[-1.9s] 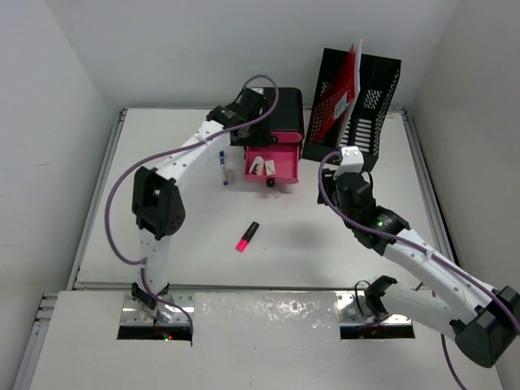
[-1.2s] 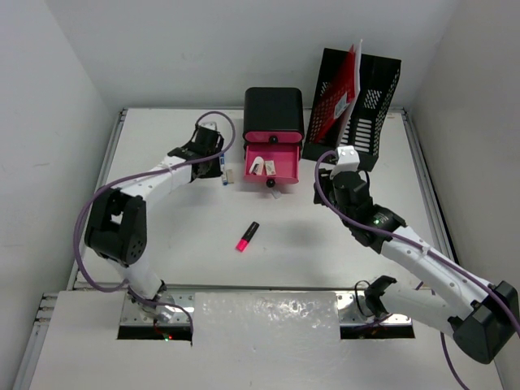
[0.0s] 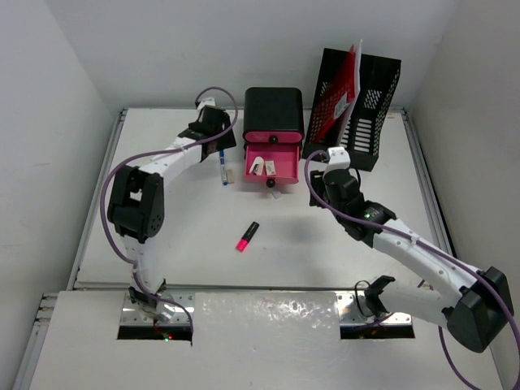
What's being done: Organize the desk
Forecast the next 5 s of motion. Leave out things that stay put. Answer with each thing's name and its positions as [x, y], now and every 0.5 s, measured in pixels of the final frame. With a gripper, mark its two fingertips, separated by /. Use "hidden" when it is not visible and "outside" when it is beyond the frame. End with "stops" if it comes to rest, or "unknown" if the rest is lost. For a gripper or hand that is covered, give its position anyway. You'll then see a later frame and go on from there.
blue and white marker: [223, 167] [223, 167] [219, 169] [214, 170] stops
robot's left gripper: [209, 146]/[229, 141] [210, 159]/[227, 155] [215, 162]/[222, 160] [209, 162]/[210, 162] [199, 163]/[210, 162] [204, 159]/[217, 157] [230, 169]/[243, 169] [226, 172]/[239, 172] [232, 177]/[233, 177] [256, 136]/[257, 136] [280, 164]/[281, 165]
robot's right gripper: [311, 188]/[327, 185] [309, 184]/[325, 182] [310, 184]/[325, 182] [309, 184]/[324, 182] [309, 185]/[323, 182] [308, 185]/[322, 183] [303, 182]/[317, 180] [303, 182]/[317, 180] [303, 182]/[317, 180] [313, 176]/[327, 175] [329, 176]/[343, 177]

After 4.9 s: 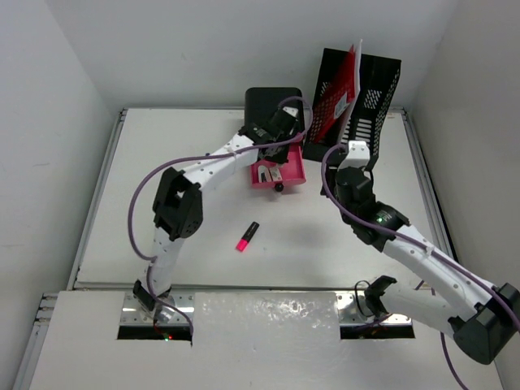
pink drawer with black knob: [276, 167] [276, 167] [276, 167] [276, 167] [275, 162] [273, 158] [273, 151] stops
small white stapler: [263, 174] [263, 174] [263, 174] [263, 174] [261, 168] [259, 162] [258, 155] stops
robot's left gripper: [280, 159]/[282, 159] [285, 161]/[289, 162] [287, 137]/[289, 137] [257, 85]/[258, 85] [271, 102]/[272, 102] [271, 106]/[272, 107] [270, 108]/[271, 108] [267, 110]/[268, 110] stops
robot's right gripper: [326, 175]/[341, 175] [330, 181]/[344, 181] [308, 188]/[322, 187] [288, 198]/[301, 197] [273, 194]/[286, 193] [264, 187]/[277, 185] [261, 159]/[276, 155] [264, 155]/[279, 150] [265, 144]/[281, 141] [265, 164]/[279, 161] [266, 170]/[280, 168]

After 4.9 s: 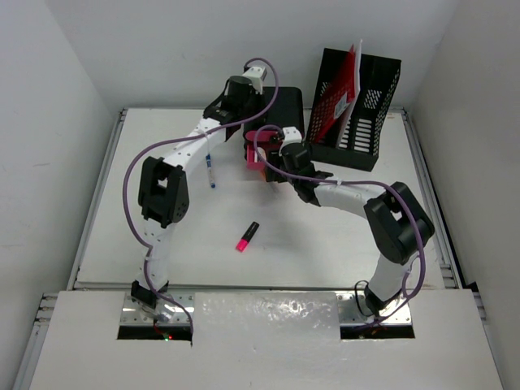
orange-capped grey highlighter: [271, 184] [271, 184] [271, 184] [271, 184] [271, 184] [271, 184] [271, 184] [271, 184] [271, 184] [269, 198] [267, 203]
pink drawer with black knob: [273, 151] [273, 145] [273, 143] [273, 140] [273, 133] stops
pink drawer with black knob: hidden hidden hidden hidden [272, 144] [272, 144] [272, 144] [272, 144] [272, 149] [272, 167] [271, 174]
robot's right gripper: [265, 169]/[279, 166] [263, 165]/[277, 162] [265, 155]/[280, 152] [265, 157]/[283, 153] [261, 150]/[278, 147] [273, 161]/[287, 164] [271, 166]/[280, 174] [270, 159]/[278, 165] [270, 160]/[273, 163] [270, 186]/[273, 188] [259, 192]/[273, 194]

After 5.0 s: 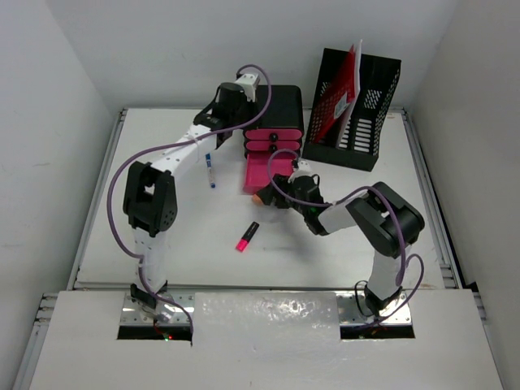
orange-capped grey highlighter: [267, 203] [265, 208] [262, 210] [263, 213] [270, 213] [273, 213] [273, 213] [271, 208] [256, 175] [266, 174] [266, 176]
robot's left gripper: [258, 119]/[259, 119] [246, 125]/[262, 128] [239, 131]/[255, 134] [238, 133]/[251, 136] [231, 130]/[250, 133] [222, 135]/[243, 138] [221, 148]/[243, 151] [218, 150]/[239, 153] [208, 169]/[230, 172] [212, 191]/[232, 196] [233, 215]/[255, 226]
robot's right gripper: [258, 192]/[273, 194] [259, 207]/[274, 198] [261, 219]/[274, 211] [272, 223]/[274, 222] [279, 215]/[279, 215] [264, 205]/[274, 197] [269, 222]/[278, 215] [278, 223]/[279, 222] [261, 184]/[262, 183] [271, 169]/[272, 168] [281, 182]/[295, 172]

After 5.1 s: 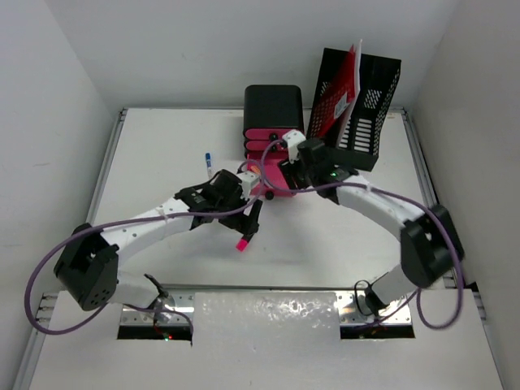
blue and white marker: [210, 171] [210, 171] [210, 171] [210, 171] [210, 171] [210, 171] [210, 171] [210, 171] [210, 171] [219, 171] [256, 170]
pink and black highlighter: [247, 236] [247, 236] [255, 240] [291, 192] [281, 172] [277, 172] stops
robot's left gripper: [234, 218]/[255, 229] [236, 231]/[250, 238] [255, 238]/[257, 239] [296, 178]/[298, 179] [284, 172]/[285, 174] [266, 159]/[277, 167] [232, 144]/[251, 150] [188, 173]/[203, 172] [202, 164]/[212, 163] [209, 173]/[210, 173] [257, 168]/[258, 169]
robot's right gripper: [288, 181]/[303, 171] [314, 181]/[332, 173] [324, 185]/[343, 178] [328, 185]/[346, 178] [334, 189]/[353, 183] [337, 192]/[355, 186] [333, 192]/[351, 186] [329, 194]/[347, 187] stops

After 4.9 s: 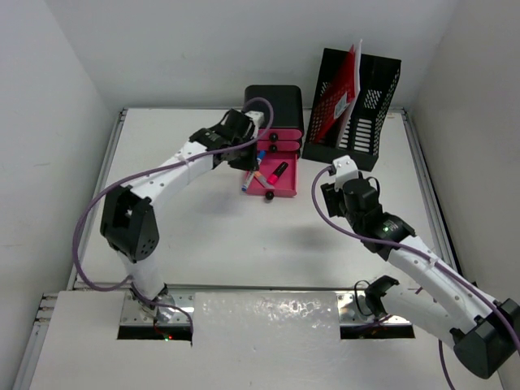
blue and white marker: [253, 171] [271, 166] [267, 173] [266, 173] [266, 173] [267, 170] [268, 164] hidden hidden hidden hidden
orange-capped grey highlighter: [262, 178] [262, 178] [262, 178] [262, 178] [262, 178] [263, 175] [264, 167] hidden hidden hidden hidden
pink drawer with black knob: [271, 175] [271, 175] [271, 173] [271, 173] [271, 173] [272, 170] [272, 160] [272, 148] [272, 142] stops
robot's left gripper: [253, 167]/[254, 167] [274, 164]/[275, 165] [265, 161]/[282, 169] [258, 74]/[260, 74] [261, 99]/[262, 99] [263, 111]/[264, 111] [261, 117]/[261, 117] [262, 119]/[263, 120] [262, 122]/[263, 123] [260, 137]/[260, 137] [223, 122]/[247, 127]
robot's right gripper: [329, 196]/[347, 189] [329, 196]/[347, 190] [324, 198]/[342, 191] [294, 211]/[312, 205] [273, 204]/[291, 202] [261, 192]/[278, 190] [260, 178]/[278, 175] [255, 165]/[275, 162] [256, 155]/[276, 154] [259, 159]/[282, 160] [296, 166]/[324, 165]

